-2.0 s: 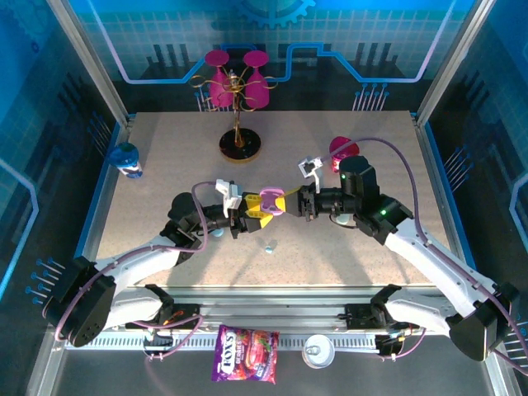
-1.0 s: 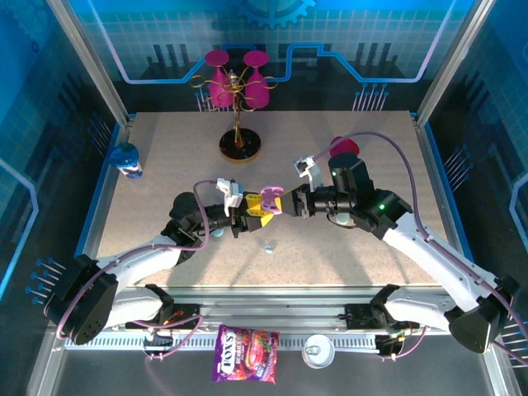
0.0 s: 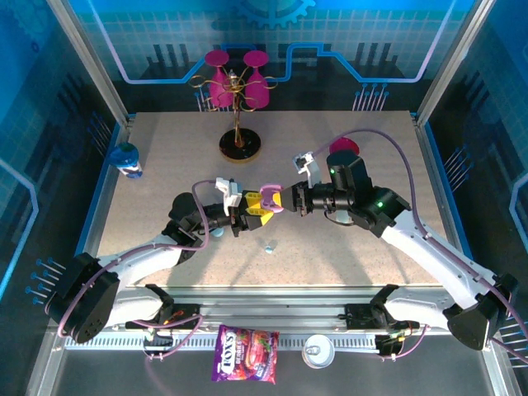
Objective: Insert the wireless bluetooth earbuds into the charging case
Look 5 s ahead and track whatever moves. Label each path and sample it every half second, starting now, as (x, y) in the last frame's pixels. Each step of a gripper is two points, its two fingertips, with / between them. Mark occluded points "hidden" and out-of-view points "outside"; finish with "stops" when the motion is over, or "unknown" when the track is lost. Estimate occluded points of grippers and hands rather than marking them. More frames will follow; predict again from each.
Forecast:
pink charging case: (271, 198) (272, 197) (271, 197) (263, 193) (260, 193) (259, 192) (259, 192) (259, 192) stops
robot's left gripper: (271, 202)/(272, 211) (270, 201)/(272, 210) (270, 200)/(271, 209) (261, 195)/(263, 205) (258, 195)/(261, 205) (258, 195)/(261, 205) (257, 195)/(259, 205) (258, 195)/(260, 205) (258, 195)/(260, 205) stops
robot's right gripper: (277, 197)/(278, 196) (278, 198)/(284, 196) (285, 197)/(296, 190) (299, 195)/(311, 193) (277, 210)/(288, 211) (241, 205)/(252, 204) (236, 215)/(246, 214) (238, 223)/(246, 221) (242, 227)/(250, 225) (232, 220)/(240, 217) (238, 229)/(246, 227)

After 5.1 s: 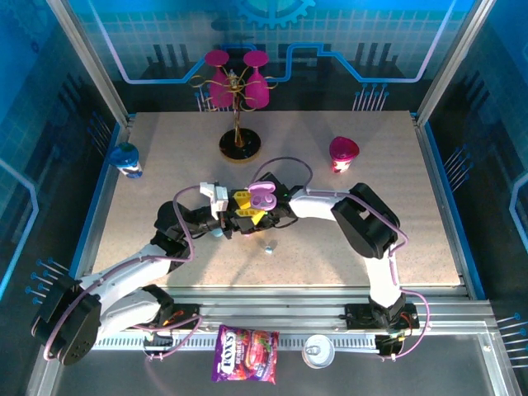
pink charging case: (262, 196) (261, 197) (258, 197) (257, 196) (257, 196) (258, 195) (262, 192) (264, 188) (264, 185) stops
pink earbud: (269, 200) (267, 201) (264, 201) (263, 200) (263, 200) (265, 198) (268, 195) (271, 189) (271, 187) hidden hidden
pink earbud: (247, 233) (248, 235) (248, 235) hidden hidden hidden hidden hidden (268, 192) hidden hidden
robot's left gripper: (261, 198)/(263, 208) (261, 199)/(263, 209) (256, 200)/(259, 211) (255, 198)/(258, 209) (255, 198)/(258, 209) (256, 197)/(259, 208) (260, 195)/(263, 205) (263, 190)/(267, 199) (263, 187)/(267, 196) stops
robot's right gripper: (240, 231)/(248, 229) (243, 227)/(252, 223) (238, 227)/(247, 222) (241, 235)/(247, 232) (244, 235)/(247, 233) (263, 229)/(267, 227) (289, 215)/(293, 214) (288, 191)/(290, 191) (263, 190)/(266, 190) (255, 186)/(258, 185) (256, 187)/(259, 185)

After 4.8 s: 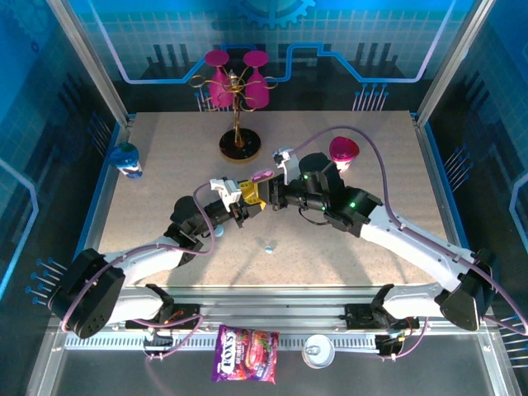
pink charging case: (263, 183) (263, 183) (264, 183) (266, 187) (268, 191) (267, 192) (268, 192) (268, 191) (274, 193) (288, 194) (303, 195)
robot's left gripper: (262, 186)/(267, 194) (262, 186)/(267, 194) (261, 185)/(266, 193) (262, 186)/(267, 195) (266, 192)/(270, 201) (266, 192)/(269, 201) (265, 190)/(269, 199) (265, 190)/(269, 199) (266, 191)/(270, 201) (261, 191)/(274, 219) (258, 204)/(272, 231)
robot's right gripper: (257, 186)/(260, 185) (255, 186)/(260, 184) (258, 185)/(265, 182) (264, 183)/(281, 175) (274, 175)/(294, 169) (274, 178)/(293, 173) (280, 188)/(297, 185) (275, 189)/(279, 195) (272, 192)/(273, 194) (290, 191)/(294, 193) (301, 192)/(305, 194)

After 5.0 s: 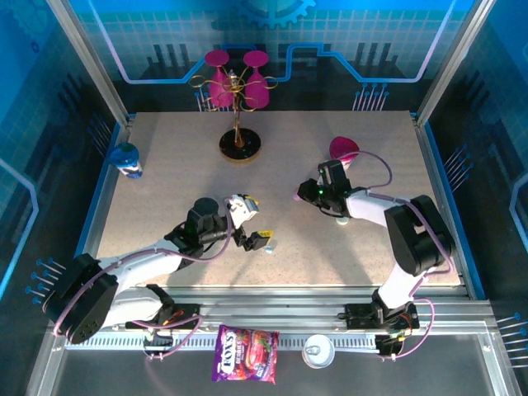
light blue charging case: hidden hidden (214, 229) (214, 229) (214, 229) (214, 229) (227, 223) (268, 208) (290, 206) (288, 211) (284, 215)
robot's left gripper: (258, 204)/(272, 231) (251, 200)/(269, 223) (212, 198)/(238, 202) (191, 208)/(214, 195) (189, 213)/(209, 198) (188, 210)/(208, 194) (189, 205)/(210, 192) (219, 186)/(241, 191) (260, 196)/(267, 221) (282, 212)/(277, 239) (284, 214)/(280, 233)
robot's right gripper: (301, 192)/(305, 194) (306, 187)/(316, 192) (287, 193)/(308, 188) (234, 238)/(246, 216) (212, 238)/(221, 221) (215, 236)/(220, 228) (229, 231)/(233, 223) (272, 208)/(276, 200) (295, 214)/(298, 206) (292, 223)/(292, 215) (289, 224)/(289, 215)

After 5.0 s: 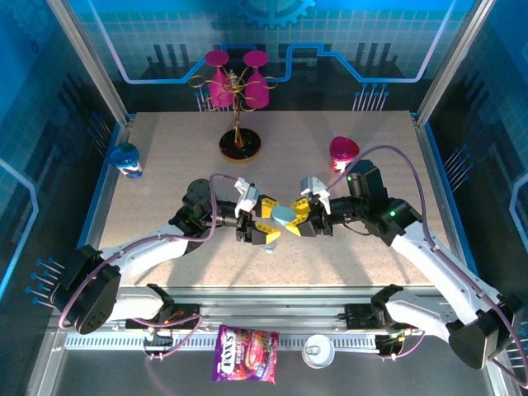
light blue charging case: (284, 215) (282, 215) (282, 215) (283, 215) (283, 215) (281, 213) (275, 204) (263, 192) (252, 181) stops
robot's left gripper: (284, 214)/(280, 232) (285, 215)/(282, 230) (285, 214)/(283, 227) (285, 215)/(283, 225) (285, 216)/(283, 226) (284, 219)/(282, 229) (271, 201)/(272, 210) (256, 186)/(259, 196) stops
robot's right gripper: (289, 224)/(289, 215) (287, 224)/(288, 216) (287, 223)/(288, 215) (287, 226)/(289, 210) (288, 222)/(293, 205) (291, 212)/(299, 191) (291, 212)/(305, 190) (279, 229)/(294, 221) (259, 269)/(275, 262) (255, 266)/(273, 261) (251, 259)/(267, 254)

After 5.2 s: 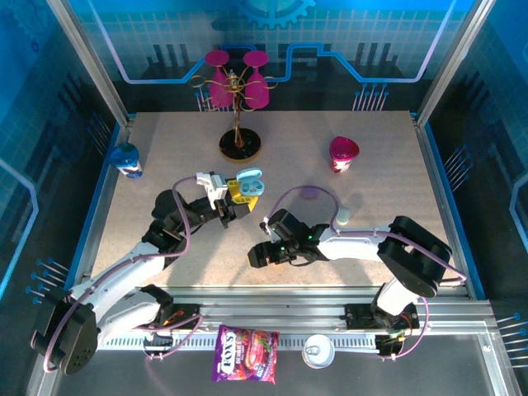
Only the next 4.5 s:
robot's right gripper: (252, 260)/(268, 256) (255, 253)/(271, 249) (256, 242)/(272, 239) (255, 237)/(269, 236) (248, 232)/(263, 230) (257, 237)/(266, 231) (257, 240)/(263, 232) (260, 240)/(264, 234) (261, 237)/(264, 234) (274, 227)/(278, 224)

